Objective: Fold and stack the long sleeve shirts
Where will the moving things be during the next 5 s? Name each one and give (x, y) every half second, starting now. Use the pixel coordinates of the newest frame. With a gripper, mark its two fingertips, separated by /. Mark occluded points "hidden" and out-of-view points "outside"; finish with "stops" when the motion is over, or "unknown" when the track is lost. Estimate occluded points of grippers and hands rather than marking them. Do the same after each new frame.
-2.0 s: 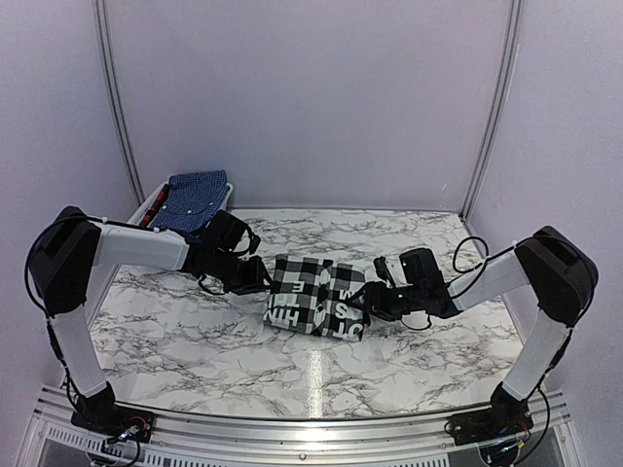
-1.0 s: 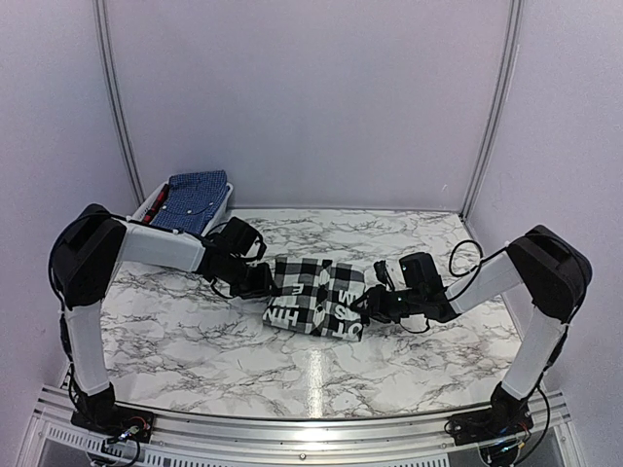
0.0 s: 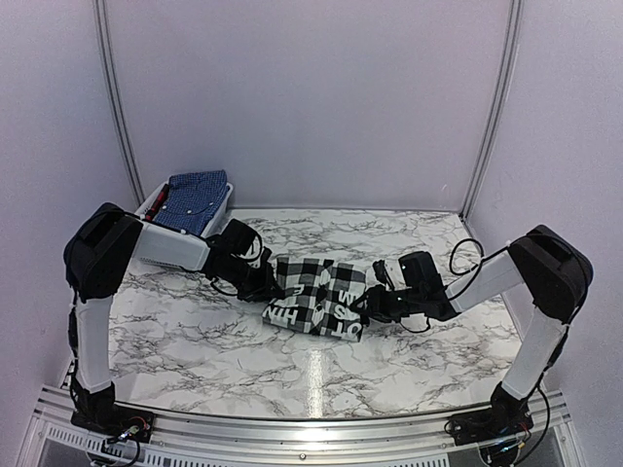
black and white plaid shirt: (316, 298) (293, 292) (272, 282) (262, 269) (267, 262) (294, 275) (319, 295) stops
robot's left gripper: (280, 298)/(282, 297) (259, 291)/(259, 291) (239, 259)/(239, 259) (237, 250)/(237, 250) (281, 226)/(281, 226) (308, 256)/(308, 256) (351, 296)/(381, 295) (271, 236)/(298, 233) (257, 274)/(283, 271) (280, 299)/(294, 295) (264, 290)/(288, 285)
robot's right gripper: (351, 307)/(359, 311) (348, 303)/(363, 308) (325, 304)/(338, 307) (303, 300)/(306, 300) (266, 298)/(270, 299) (332, 303)/(341, 306) (382, 279)/(401, 284) (356, 287)/(374, 291) (356, 292)/(372, 296) (356, 294)/(360, 294) (355, 289)/(370, 290)

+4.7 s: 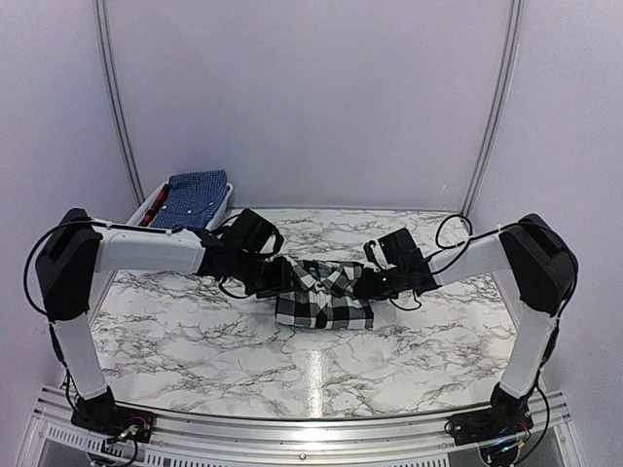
robot's left gripper: (285, 291)/(299, 287) (256, 282)/(278, 278) (278, 273)/(291, 271) (289, 269)/(290, 268) (293, 267)/(293, 267) (302, 251)/(302, 251) (295, 264)/(300, 263) (275, 239)/(295, 236) (272, 285)/(282, 283) (283, 292)/(287, 291) (282, 281)/(287, 280)
robot's right gripper: (354, 290)/(358, 291) (357, 276)/(373, 277) (336, 267)/(351, 266) (338, 271)/(344, 271) (344, 262)/(344, 262) (348, 257)/(350, 256) (344, 251)/(358, 251) (360, 273)/(372, 273) (364, 281)/(366, 281) (373, 277)/(374, 277) (359, 260)/(368, 261)

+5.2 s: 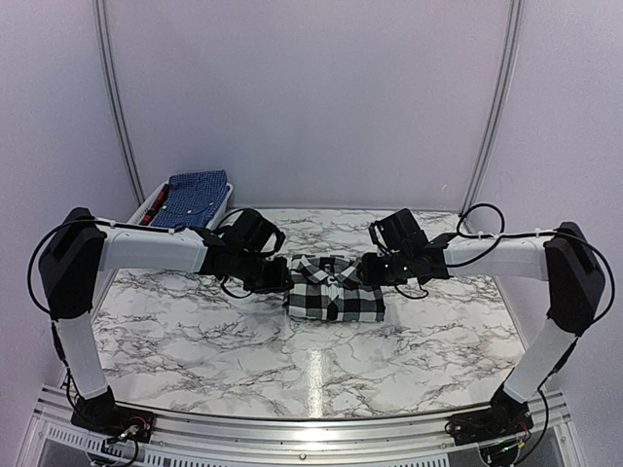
black and white plaid shirt: (334, 290) (335, 288) (336, 287) (358, 271) (395, 249) (422, 235) (429, 231) stops
robot's left gripper: (287, 286)/(292, 285) (286, 287)/(291, 287) (286, 287)/(291, 287) (283, 288)/(288, 288) (281, 286)/(286, 285) (280, 268)/(285, 267) (279, 267)/(284, 266) (280, 265)/(285, 264) (279, 260)/(285, 259) (254, 252)/(267, 251) (204, 258)/(238, 258)
robot's right gripper: (358, 273)/(372, 274) (371, 286)/(386, 287) (369, 284)/(376, 284) (382, 269)/(382, 269) (427, 240)/(427, 240) (451, 234)/(451, 234) (455, 230)/(456, 230) (452, 231)/(472, 228) (436, 218)/(465, 214) (389, 228)/(425, 223) (419, 243)/(456, 241)

